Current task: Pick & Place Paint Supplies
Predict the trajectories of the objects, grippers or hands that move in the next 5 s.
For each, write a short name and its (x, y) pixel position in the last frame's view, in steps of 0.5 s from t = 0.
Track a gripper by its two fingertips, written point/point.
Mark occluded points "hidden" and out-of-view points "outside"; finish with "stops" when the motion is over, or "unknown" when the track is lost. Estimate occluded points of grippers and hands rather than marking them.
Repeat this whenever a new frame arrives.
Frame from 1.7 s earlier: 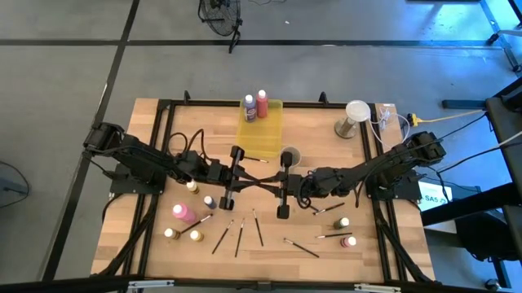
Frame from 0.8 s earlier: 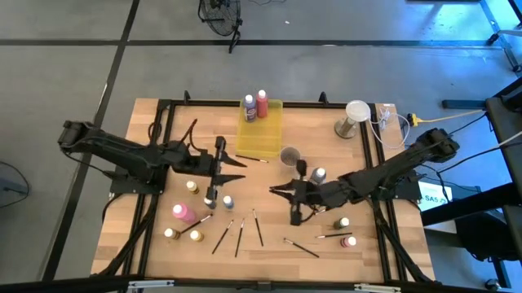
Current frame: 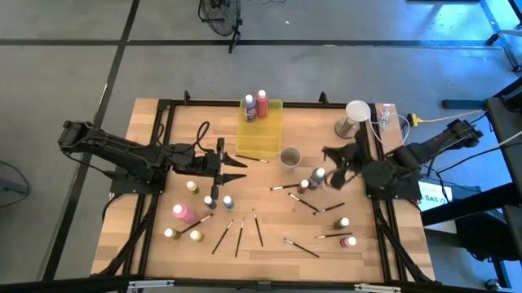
black paintbrush: (325, 154) (308, 149) (296, 149) (292, 151) (292, 153) (293, 155) (294, 155) (293, 156) (290, 157) (287, 160) (286, 160)
robot's right gripper: (323, 149)/(323, 149) (308, 141)/(308, 141) (294, 142)/(295, 141) (289, 145)/(290, 143) (289, 146)/(290, 144) (290, 148)/(291, 146) (291, 149)/(292, 148) (291, 149)/(292, 148) (291, 152)/(293, 147) (290, 150)/(293, 141) (309, 177)/(305, 166)

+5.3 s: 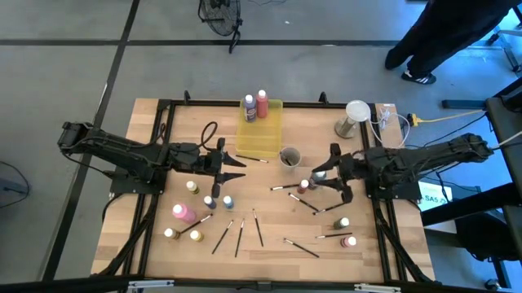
robot's right gripper: (314, 182)/(312, 172) (321, 176)/(322, 166) (317, 181)/(319, 171) (314, 180)/(317, 170) (319, 176)/(322, 166) (320, 178)/(324, 167) (319, 178)/(325, 165) (319, 176)/(324, 165) (317, 174)/(323, 163) stops

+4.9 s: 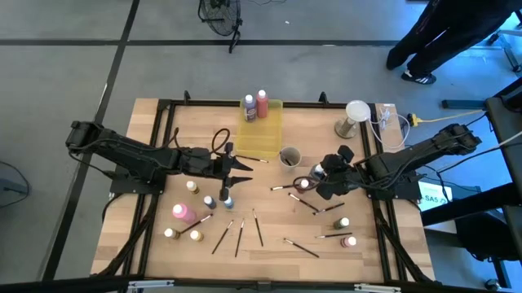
dark gray paint bottle: (315, 177) (315, 177) (315, 177) (318, 173) (318, 154) (309, 129) (288, 108) (280, 102) (276, 104) stops
robot's left gripper: (253, 171)/(253, 178) (253, 171)/(253, 178) (253, 171)/(253, 178) (253, 171)/(253, 178) (250, 166)/(250, 174) (244, 163)/(243, 171) (228, 133)/(229, 141) (226, 124)/(229, 131) (224, 123)/(227, 129) stops
robot's right gripper: (315, 173)/(320, 164) (315, 172)/(319, 167) (315, 173)/(318, 167) (318, 170)/(321, 164) (319, 150)/(324, 144) (311, 125)/(316, 120) (293, 100)/(298, 96) (282, 96)/(286, 92) (276, 98)/(280, 94) (275, 99)/(278, 95) (274, 102)/(277, 98)

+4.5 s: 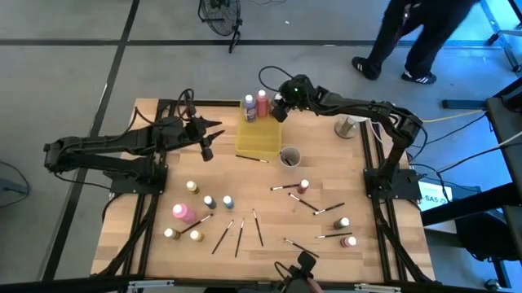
robot's left gripper: (222, 123)/(225, 130) (222, 121)/(224, 128) (221, 122)/(224, 129) (221, 123)/(224, 130) (221, 123)/(224, 129) (222, 125)/(225, 131) (222, 125)/(225, 136) (225, 137)/(226, 151) (240, 146)/(237, 159) (257, 148)/(255, 161) (263, 159)/(261, 172)
robot's right gripper: (275, 99)/(278, 95) (274, 102)/(277, 98) (274, 103)/(279, 97) (271, 104)/(277, 98) (270, 102)/(276, 95) (269, 104)/(275, 96) (267, 108)/(272, 100) (258, 121)/(261, 112) (266, 138)/(267, 126) (283, 173)/(281, 159) (288, 193)/(286, 180)

